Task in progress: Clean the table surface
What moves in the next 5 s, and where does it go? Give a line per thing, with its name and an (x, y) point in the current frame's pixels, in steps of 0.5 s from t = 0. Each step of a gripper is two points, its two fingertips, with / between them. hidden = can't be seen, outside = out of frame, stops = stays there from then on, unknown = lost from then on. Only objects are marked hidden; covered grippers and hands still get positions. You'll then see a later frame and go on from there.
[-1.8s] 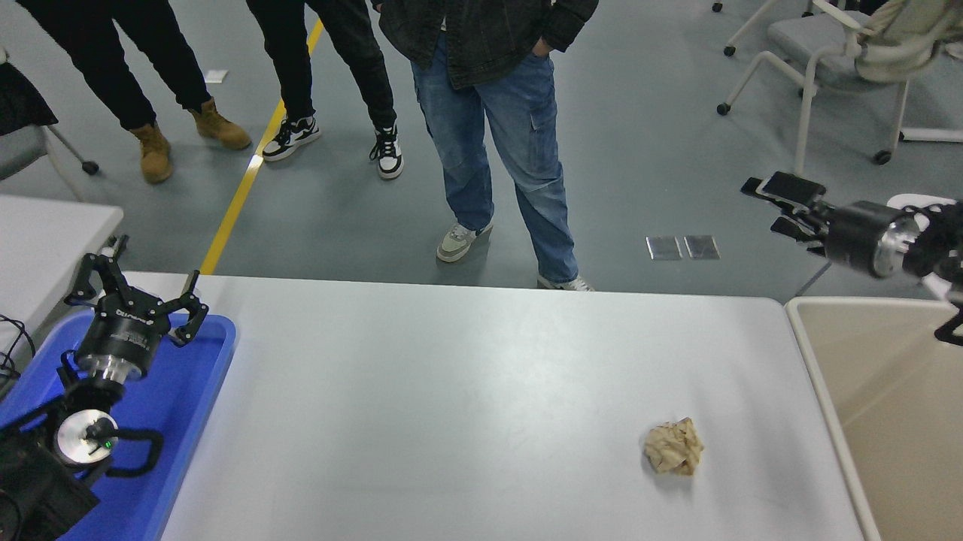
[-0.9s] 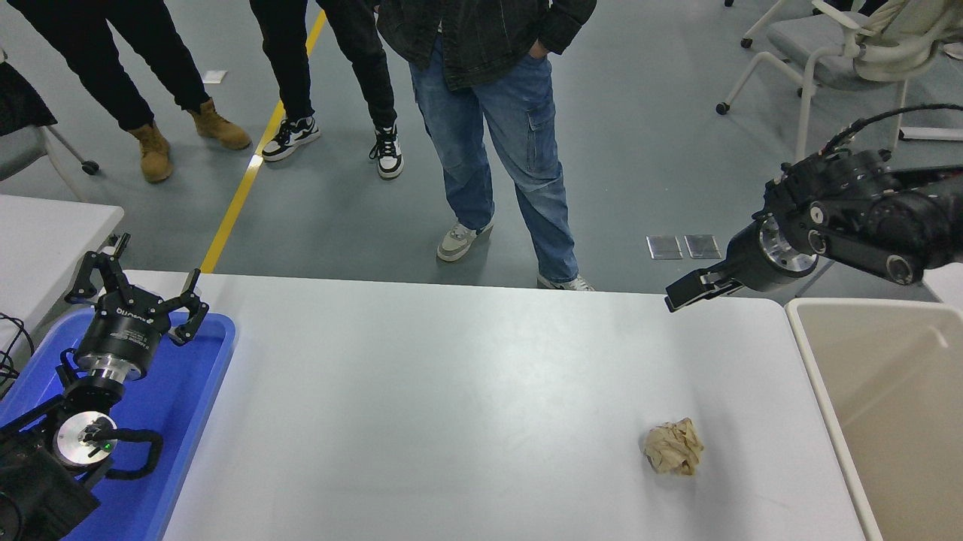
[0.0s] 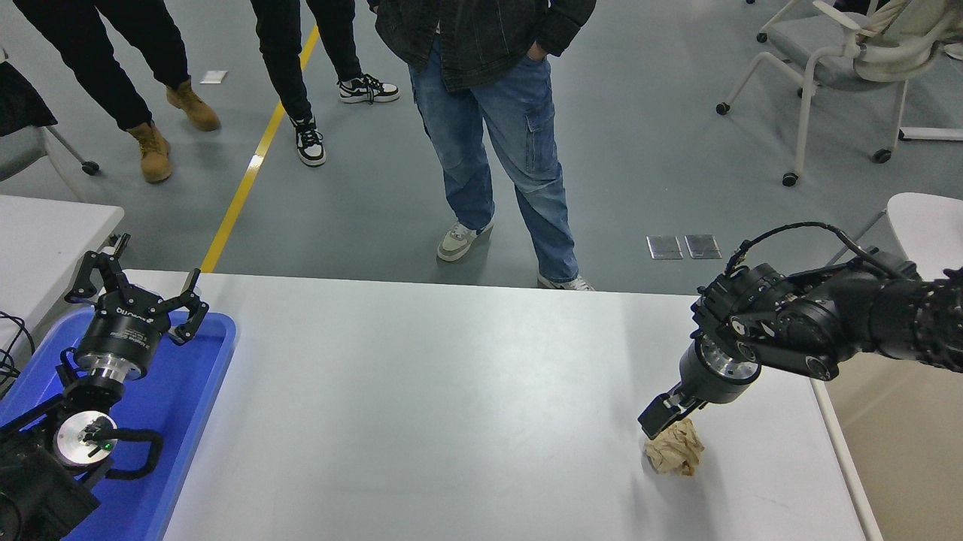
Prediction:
crumpled brown paper ball: (674, 448) (674, 448) (674, 448) (670, 443) (684, 406) (719, 345) (739, 293) (774, 267) (838, 244) (919, 243) hidden
robot's right gripper: (645, 435)/(689, 407) (644, 455)/(687, 428) (650, 468)/(678, 451) (663, 460)/(663, 460) (677, 427)/(677, 427) (703, 371)/(703, 371) (725, 313)/(725, 313) (738, 277)/(738, 277) (823, 249)/(823, 249) (909, 231)/(909, 231) outside

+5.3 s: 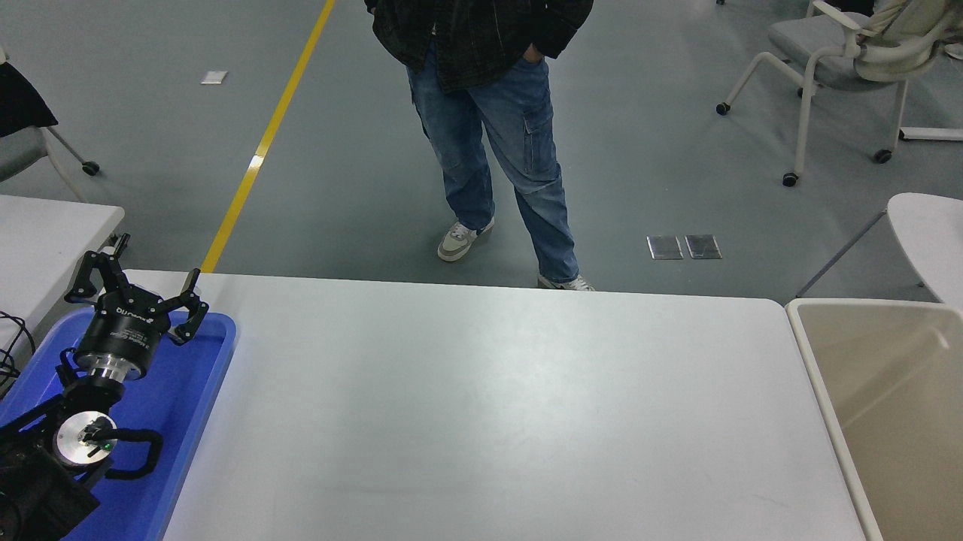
crumpled brown paper ball: hidden hidden hidden (928, 416) (903, 424) (907, 422) hidden hidden hidden hidden hidden
robot's right gripper: outside outside outside (927, 409)/(927, 409) (900, 417)/(900, 417) (901, 390)/(914, 448) (926, 380)/(938, 439) outside outside (957, 17)/(897, 88) (914, 94)/(855, 149)

